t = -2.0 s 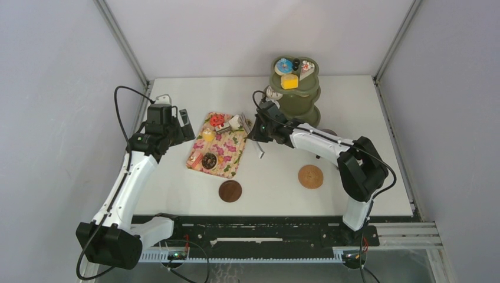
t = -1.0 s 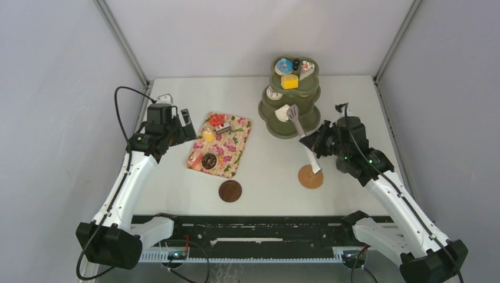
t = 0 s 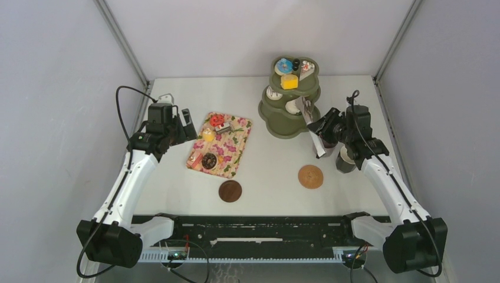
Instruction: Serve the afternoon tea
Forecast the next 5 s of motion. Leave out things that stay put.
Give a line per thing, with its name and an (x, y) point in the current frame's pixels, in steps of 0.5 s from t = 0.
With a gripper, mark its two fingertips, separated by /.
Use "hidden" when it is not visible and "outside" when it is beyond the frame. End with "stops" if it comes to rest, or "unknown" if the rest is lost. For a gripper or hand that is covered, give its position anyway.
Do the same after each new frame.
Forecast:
metal tongs: (312, 126) (319, 131) (303, 154) (258, 169) (240, 167) (234, 168) (231, 168) (233, 167) (245, 160) (277, 152) (294, 147)
chocolate donut: (209, 161) (209, 161) (209, 161) (209, 161) (209, 161) (207, 160) (205, 160) (206, 159) (216, 147) (251, 132) (274, 125)
robot's right gripper: (309, 126)/(314, 130) (318, 132)/(323, 135) (300, 157)/(306, 156) (256, 175)/(263, 172) (239, 169)/(247, 168) (234, 173)/(242, 172) (231, 171)/(239, 171) (233, 170)/(236, 170) (241, 160)/(244, 160) (284, 152)/(286, 153) (295, 158)/(298, 159)

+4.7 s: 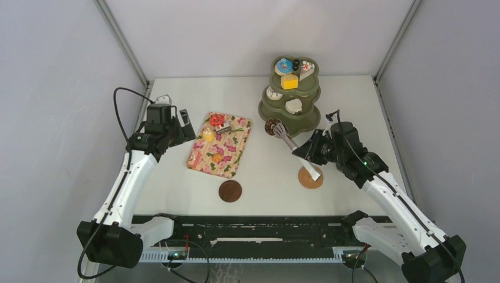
metal tongs: (296, 150) (292, 145) (293, 135) (286, 131) (285, 128) (284, 136) (264, 135) (248, 134) (251, 141) (250, 142) (246, 144)
chocolate donut: (273, 127) (274, 124) (280, 114) (274, 111) (269, 109) (269, 109) hidden hidden (269, 109) stops
robot's right gripper: (294, 153)/(297, 154) (293, 150)/(295, 152) (292, 133)/(293, 135) (283, 129)/(285, 132) (280, 125)/(284, 131) (282, 135)/(286, 138) (262, 154)/(266, 154) (246, 137)/(249, 136) (253, 146)/(258, 145) (250, 149)/(257, 144) (246, 147)/(253, 142)

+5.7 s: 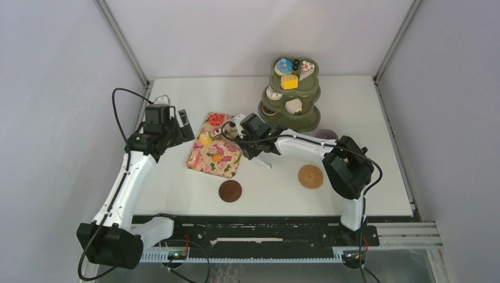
metal tongs: (245, 150) (246, 150) (247, 150) (245, 154) (247, 154) (249, 152) (244, 152) (259, 156) (283, 157) (306, 157) (325, 152)
chocolate layer cake slice: (217, 134) (218, 134) (218, 134) (217, 135) (218, 137) (219, 137) (217, 139) (230, 138) (258, 132) (289, 126) (314, 118)
robot's right gripper: (245, 155)/(250, 150) (246, 155)/(253, 149) (246, 155)/(253, 148) (245, 161)/(251, 154) (248, 161)/(255, 154) (247, 156)/(254, 149) (246, 158)/(250, 153) (256, 158)/(257, 157) (288, 165)/(290, 164) (310, 160)/(312, 159) (317, 161)/(320, 160)

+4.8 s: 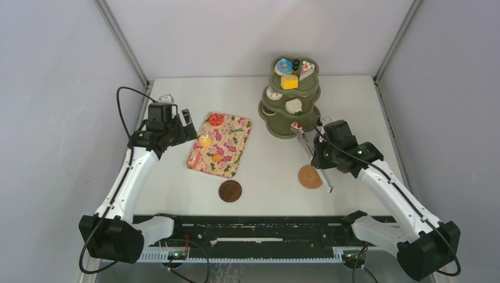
metal tongs: (312, 159) (347, 141) (344, 123) (323, 122) (314, 121) (311, 123) (308, 124) (306, 126) (309, 134) (313, 140) (295, 153)
chocolate layer cake slice: (296, 127) (343, 103) (341, 96) (317, 105) hidden hidden hidden hidden hidden hidden hidden
robot's right gripper: (314, 163)/(316, 162) (344, 148)/(347, 148) (344, 127)/(347, 127) (322, 125)/(324, 126) (311, 121)/(313, 122) (309, 126)/(311, 127) (306, 126)/(310, 127) (303, 128)/(310, 129) (304, 131)/(311, 132) (310, 138)/(318, 139) (292, 159)/(300, 157)

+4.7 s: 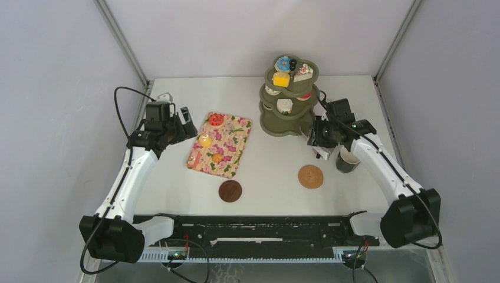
metal tongs: (314, 141) (283, 156) (255, 151) (240, 145) (231, 148) (228, 151) (232, 154) (237, 156) (256, 151) (277, 144) (288, 141)
round yellow cupcake: (205, 141) (205, 141) (205, 141) (205, 141) (206, 141) (208, 141) (212, 141) (215, 141) (240, 133) (266, 123) (278, 119)
robot's right gripper: (309, 143)/(317, 144) (281, 164)/(288, 161) (253, 159)/(260, 156) (234, 146)/(241, 144) (227, 158)/(233, 153) (224, 157)/(231, 151) (224, 156)/(228, 153) (239, 159)/(239, 159) (274, 154)/(275, 154) (289, 141)/(291, 141) (284, 144)/(290, 144)

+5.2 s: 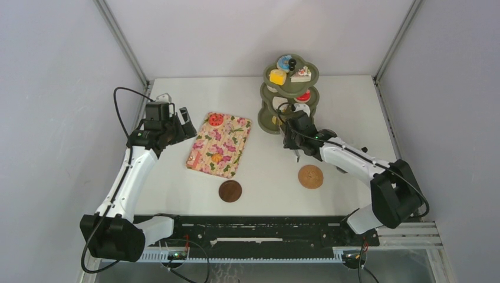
metal tongs: (288, 140) (292, 152) (284, 175) (273, 176) (268, 179) stops
purple mug: (325, 142) (325, 142) (325, 142) (325, 142) (325, 142) (325, 142) (325, 142) (325, 142) (325, 142) (320, 143) (279, 153)
robot's left gripper: (175, 138)/(195, 131) (174, 137)/(194, 130) (175, 138)/(195, 131) (176, 140)/(196, 133) (177, 141)/(196, 133) (180, 141)/(199, 134) (213, 144)/(232, 143) (213, 146)/(233, 145) (209, 147)/(230, 146) (209, 147)/(230, 146) (192, 142)/(211, 136)
robot's right gripper: (285, 141)/(292, 141) (290, 153)/(297, 152) (283, 180)/(289, 177) (272, 180)/(278, 179) (266, 185)/(275, 183) (263, 169)/(283, 165) (310, 155)/(330, 164) (309, 156)/(327, 165) (316, 152)/(322, 155) (319, 152)/(321, 153) (287, 165)/(290, 164)

